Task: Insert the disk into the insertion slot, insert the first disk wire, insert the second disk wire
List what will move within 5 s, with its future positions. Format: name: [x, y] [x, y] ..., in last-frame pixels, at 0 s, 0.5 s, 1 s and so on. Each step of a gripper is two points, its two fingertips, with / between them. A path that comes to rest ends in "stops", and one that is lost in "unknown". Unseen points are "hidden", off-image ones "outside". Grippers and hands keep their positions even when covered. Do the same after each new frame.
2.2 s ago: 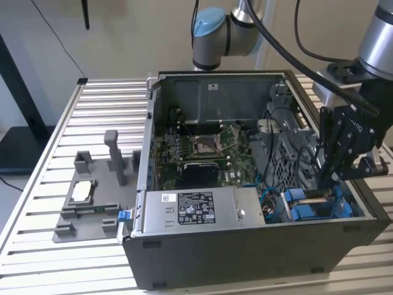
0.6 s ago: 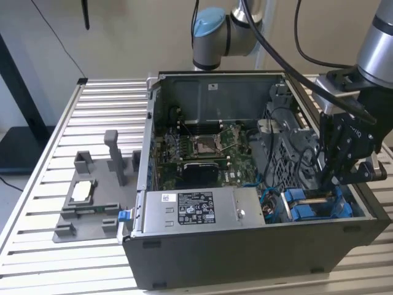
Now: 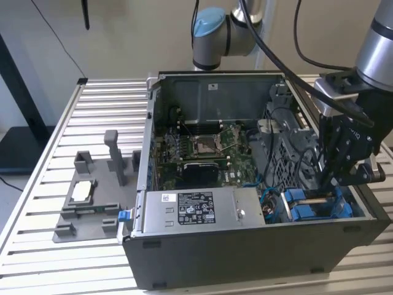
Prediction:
black two-finger gripper: [317, 186]/[324, 192] [316, 187]/[324, 192] [316, 187]/[323, 193] [316, 187]/[323, 193] [319, 181]/[326, 189] [322, 176]/[330, 185] [325, 170]/[333, 181] [329, 162]/[339, 173] [332, 157]/[343, 167] [332, 154]/[345, 165] [333, 153]/[346, 163]

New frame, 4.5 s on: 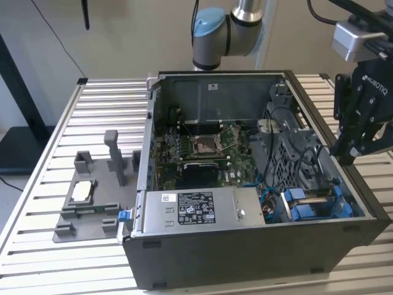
black two-finger gripper: [332, 154]/[345, 165] [333, 153]/[346, 163] [333, 151]/[347, 160] [332, 150]/[344, 157] [331, 145]/[341, 153] [330, 142]/[339, 150] [329, 143]/[338, 151] [329, 145]/[337, 153] [329, 146]/[336, 154] stops

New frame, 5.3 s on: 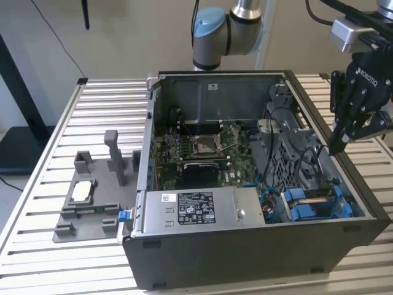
black disk cable: [314, 158] [314, 158] [314, 158] [313, 158] [311, 157] [308, 155] [305, 154] [301, 154] [298, 154] [296, 155] [298, 158]
black two-finger gripper: [330, 151]/[333, 154] [330, 151]/[333, 154] [330, 151]/[333, 154] [330, 151]/[333, 154] [325, 149]/[329, 152] [321, 149]/[324, 152] [316, 148]/[319, 151] [311, 149]/[314, 152] [307, 150]/[310, 153] [304, 152]/[308, 155] [306, 157]/[309, 160]

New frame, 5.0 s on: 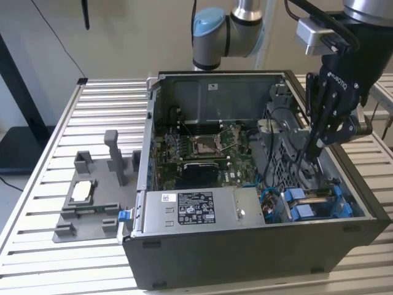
black two-finger gripper: [306, 157]/[309, 160] [308, 161]/[311, 164] [308, 162]/[311, 165] [308, 162]/[311, 165] [309, 164]/[312, 167] [310, 168]/[313, 171] [310, 171]/[313, 174] [311, 174]/[314, 177] [311, 175]/[314, 178] stops

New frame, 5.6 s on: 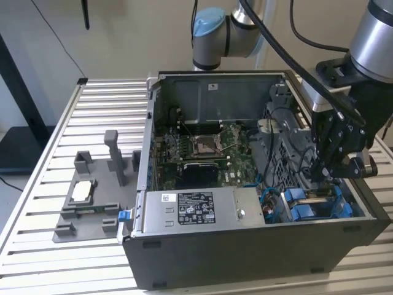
black two-finger gripper: [311, 179]/[314, 182] [312, 181]/[315, 184] [313, 184]/[316, 187] [312, 185]/[316, 188] [312, 186]/[315, 189] stops

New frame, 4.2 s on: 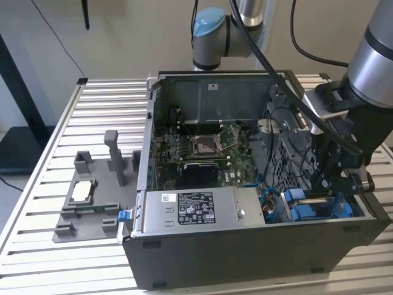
black two-finger gripper: [312, 189]/[315, 192] [312, 189]/[315, 192] [312, 189]/[315, 192] [312, 189]/[315, 192] [312, 189]/[315, 192] [311, 190]/[315, 193] [310, 187]/[317, 195] [310, 186]/[318, 195] [310, 182]/[319, 192] [313, 177]/[321, 186] [317, 171]/[324, 179]

